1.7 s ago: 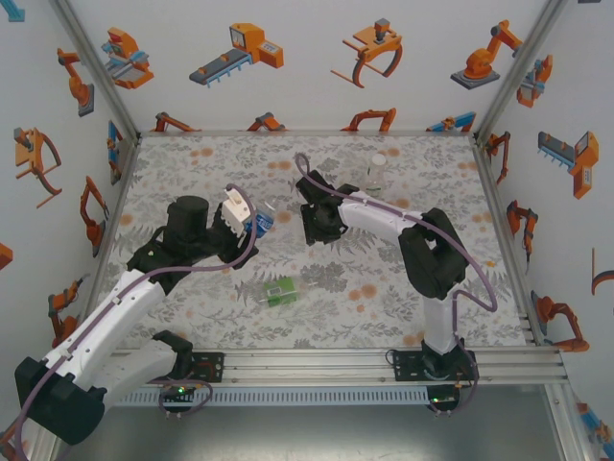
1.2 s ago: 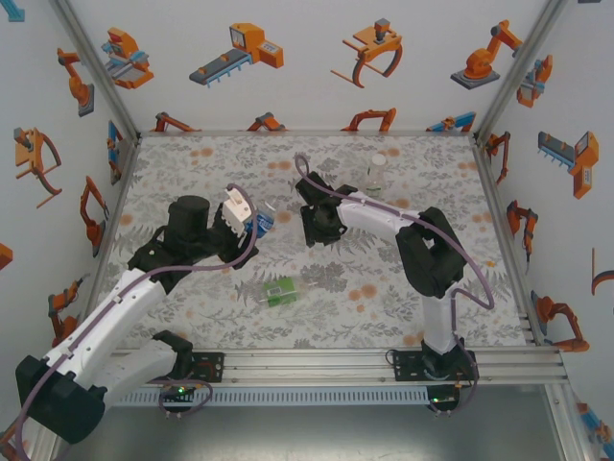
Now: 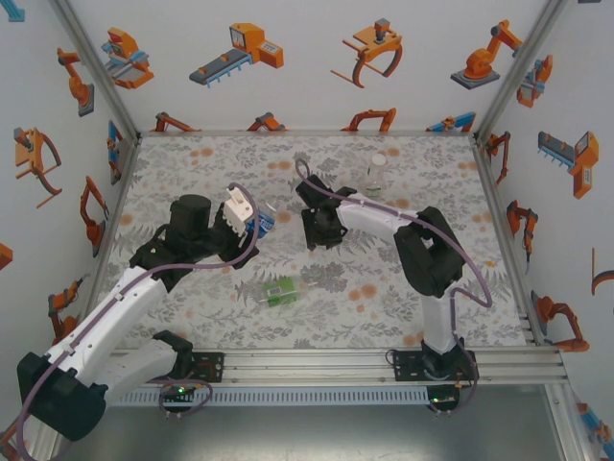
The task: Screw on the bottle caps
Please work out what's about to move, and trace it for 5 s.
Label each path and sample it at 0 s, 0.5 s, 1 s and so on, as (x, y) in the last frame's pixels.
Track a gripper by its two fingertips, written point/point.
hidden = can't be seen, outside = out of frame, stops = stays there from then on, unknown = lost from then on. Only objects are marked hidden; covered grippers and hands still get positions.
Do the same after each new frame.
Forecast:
robot's right gripper: (310, 234)/(324, 232) (311, 231)/(325, 229) (311, 233)/(326, 231) (312, 235)/(327, 232) (315, 238)/(322, 237) (320, 238)/(329, 240) (336, 236)/(348, 239) (323, 236)/(337, 235) (323, 241)/(336, 240) stops

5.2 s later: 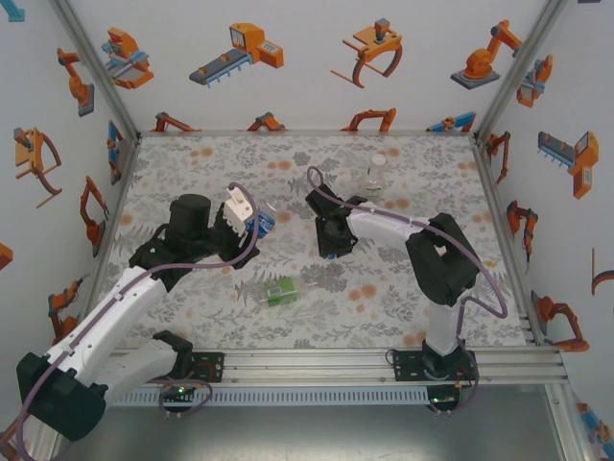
blue-label bottle: (259, 224) (259, 224) (263, 225) (269, 232) (278, 247) (284, 259) (283, 261) stops
blue and white cap: (331, 255) (330, 255) hidden hidden (322, 240) (318, 251) (315, 255) (312, 258) (310, 258) stops
robot's left gripper: (252, 223)/(265, 238) (252, 223)/(265, 238) (252, 224)/(265, 239) (264, 229)/(273, 247) (275, 245)/(277, 268) (282, 255)/(280, 279) (281, 256)/(280, 280) (281, 257)/(279, 281) stops
robot's right gripper: (323, 242)/(335, 241) (323, 242)/(334, 241) (323, 240)/(333, 240) (319, 224)/(328, 222) (318, 230)/(323, 220) (315, 249)/(316, 236) (310, 254)/(311, 240) (309, 255)/(309, 242) (305, 257)/(305, 244) (304, 259)/(302, 245) (303, 262)/(302, 248)

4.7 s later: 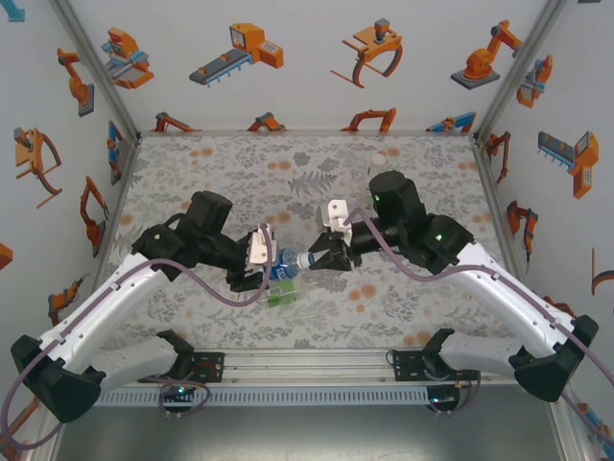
blue-label bottle: (280, 264) (281, 264) (283, 264) (286, 265) (289, 266) (291, 272) (290, 273) (289, 266) (290, 268) (291, 271) (291, 273)
robot's left gripper: (281, 259)/(279, 282) (279, 262)/(277, 285) (279, 258)/(278, 280) (288, 250)/(287, 273) (290, 259)/(288, 282) (291, 268)/(286, 290) (290, 269)/(285, 291) (286, 260)/(285, 282) (289, 254)/(289, 276) (293, 263)/(289, 286) (291, 271)/(286, 293)
robot's right gripper: (304, 261)/(302, 246) (302, 256)/(305, 246) (312, 243)/(317, 250) (305, 230)/(319, 234) (317, 257)/(323, 233) (312, 276)/(310, 254) (309, 265)/(309, 253) (316, 242)/(322, 246) (312, 230)/(324, 234) (314, 259)/(318, 236) (311, 273)/(309, 254)

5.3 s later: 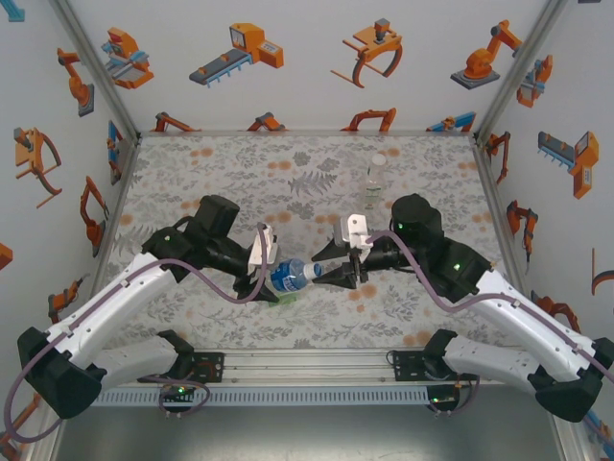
blue-label bottle: (291, 275) (290, 274) (290, 270) (289, 265) (297, 261) (320, 231) (329, 207) (333, 190) stops
blue and white cap: (313, 271) (312, 269) (311, 265) (310, 261) (314, 254) hidden hidden hidden hidden hidden hidden
robot's left gripper: (291, 271)/(285, 294) (291, 271)/(285, 294) (289, 265)/(286, 287) (285, 258)/(285, 280) (280, 236)/(286, 274) (250, 215)/(271, 247) (229, 209)/(259, 227) (234, 214)/(263, 232) (233, 213)/(262, 231) (235, 215)/(264, 233) (259, 231)/(283, 254)
robot's right gripper: (310, 274)/(309, 254) (309, 270)/(308, 256) (311, 246)/(317, 242) (320, 241)/(325, 248) (319, 235)/(326, 240) (327, 202)/(338, 203) (328, 168)/(338, 167) (327, 163)/(337, 161) (324, 160)/(335, 158) (323, 159)/(341, 155) (337, 177)/(356, 175)

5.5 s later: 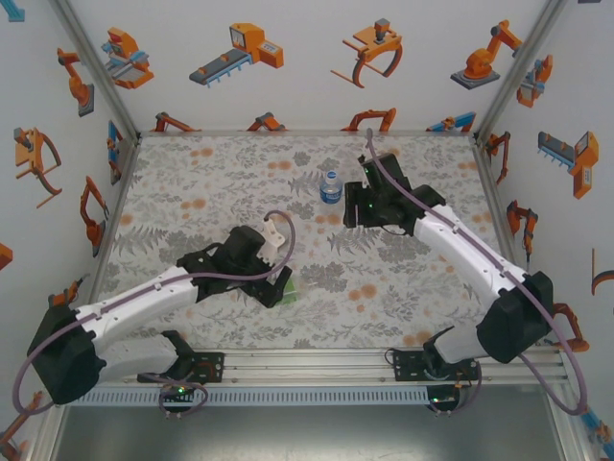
green-label clear bottle: (285, 290) (285, 289) (285, 287) hidden hidden hidden (270, 230) (265, 225) (256, 217) stops
robot's left gripper: (264, 263)/(290, 282) (272, 275)/(295, 291) (274, 271)/(290, 278) (274, 265)/(295, 274) (277, 268)/(295, 276) (279, 267)/(295, 275) (270, 235)/(286, 243) (246, 210)/(261, 218) (246, 216)/(260, 226) stops
robot's right gripper: (346, 204)/(366, 203) (349, 213)/(368, 212) (351, 218)/(371, 217) (350, 219)/(370, 218) (351, 223)/(370, 223) (350, 225)/(372, 224) (357, 228)/(392, 224) (371, 261)/(400, 262) (379, 282)/(399, 284) (380, 285)/(394, 287) (380, 285)/(394, 287)

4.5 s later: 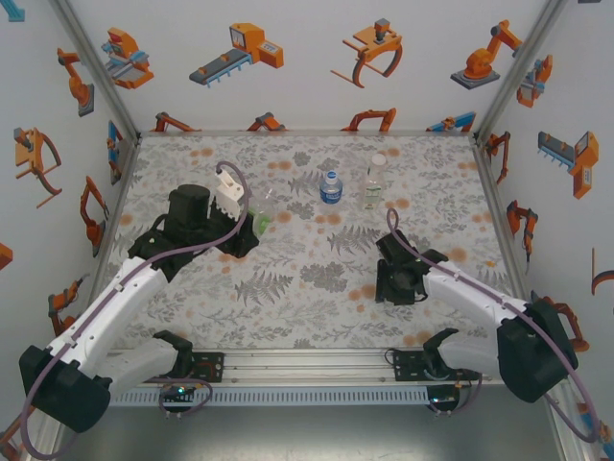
robot's right gripper: (380, 285)/(395, 287) (380, 285)/(394, 287) (380, 284)/(391, 285) (340, 262)/(351, 261) (300, 267)/(311, 264) (300, 266)/(314, 263) (298, 264)/(311, 261) (298, 264)/(310, 262) (297, 265)/(309, 262) (296, 267)/(308, 265) (296, 261)/(311, 257)

